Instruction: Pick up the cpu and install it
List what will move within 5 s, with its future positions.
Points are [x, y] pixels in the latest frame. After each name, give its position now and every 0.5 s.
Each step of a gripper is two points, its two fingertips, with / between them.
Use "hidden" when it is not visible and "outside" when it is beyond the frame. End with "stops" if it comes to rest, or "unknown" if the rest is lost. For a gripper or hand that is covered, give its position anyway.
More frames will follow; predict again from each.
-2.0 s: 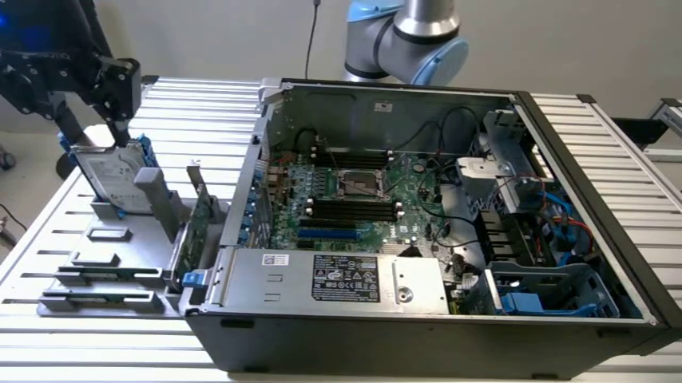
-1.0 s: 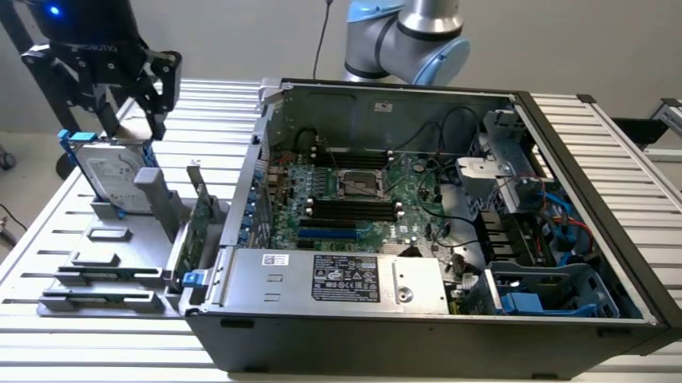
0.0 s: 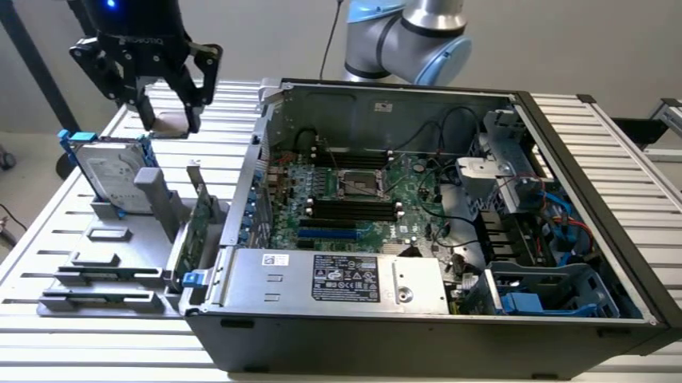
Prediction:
silver square cpu: [169, 126] [188, 122] [206, 120] [224, 117] [240, 113] [255, 108] [270, 103] [287, 100] [303, 99] [320, 99] [337, 102]
gripper: [195, 129]/[156, 127] [212, 125]/[174, 124] [230, 122]/[192, 121] [247, 120]/[210, 118] [262, 117]/[226, 115] [276, 112]/[240, 110] [290, 108]/[255, 106] [305, 105]/[271, 103] [321, 103]/[288, 101] [337, 104]/[305, 102] [353, 106]/[321, 105]

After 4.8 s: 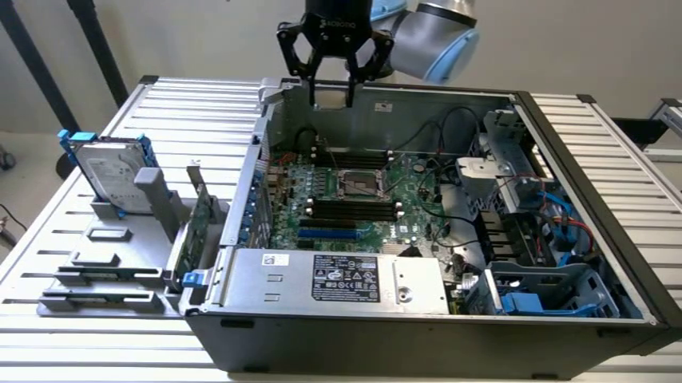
silver square cpu: [330, 100] [346, 104] [360, 109] [372, 114] [374, 118] [374, 122] [367, 126] [364, 129] [363, 132] [364, 136] [365, 139]
gripper: [346, 105]/[315, 104] [362, 109]/[331, 107] [376, 114]/[345, 112] [386, 119]/[356, 118] [390, 124]/[360, 122] [388, 128]/[359, 126] [381, 131]/[353, 129] [377, 134]/[349, 132] [376, 137]/[349, 134] [377, 140]/[350, 137] [380, 144]/[352, 142]

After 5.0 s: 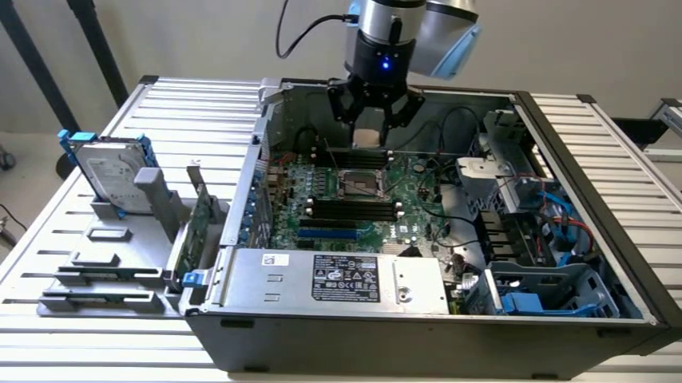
silver square cpu: [365, 139] [366, 142] [366, 144] [367, 146] [367, 146] [367, 147] [367, 148] [367, 149] stops
gripper: [380, 144]/[352, 142] [380, 149]/[353, 147] [380, 150]/[353, 148] [380, 150]/[353, 148] [380, 150]/[353, 148] [380, 151]/[353, 148] [380, 153]/[353, 149] [380, 155]/[354, 150] [380, 158]/[354, 150] stops

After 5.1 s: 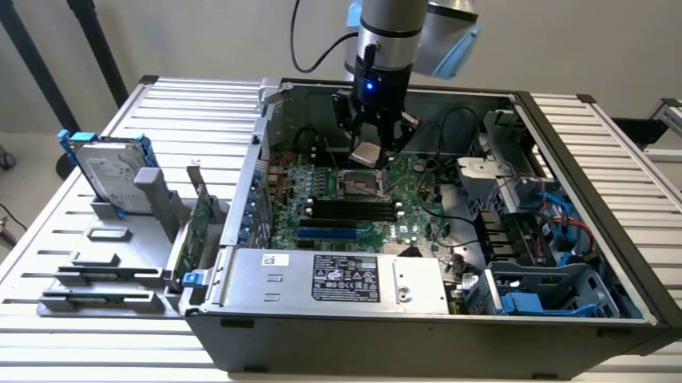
silver square cpu: [367, 154] [367, 155] [367, 157] [367, 159] [367, 162] [367, 164] [367, 165] [367, 167] stops
gripper: [379, 163]/[356, 152] [379, 165]/[357, 154] [379, 168]/[358, 155] [378, 170]/[359, 156] [378, 173]/[360, 158] [377, 175]/[362, 160] [376, 177]/[363, 161] [375, 180]/[364, 163] stops

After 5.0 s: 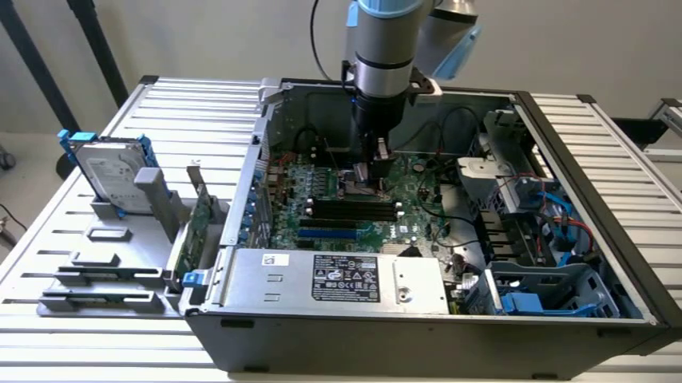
gripper: [373, 185]/[368, 167] [371, 185]/[367, 167] [368, 186]/[365, 168] [366, 187]/[363, 169] [363, 188]/[362, 170] stops

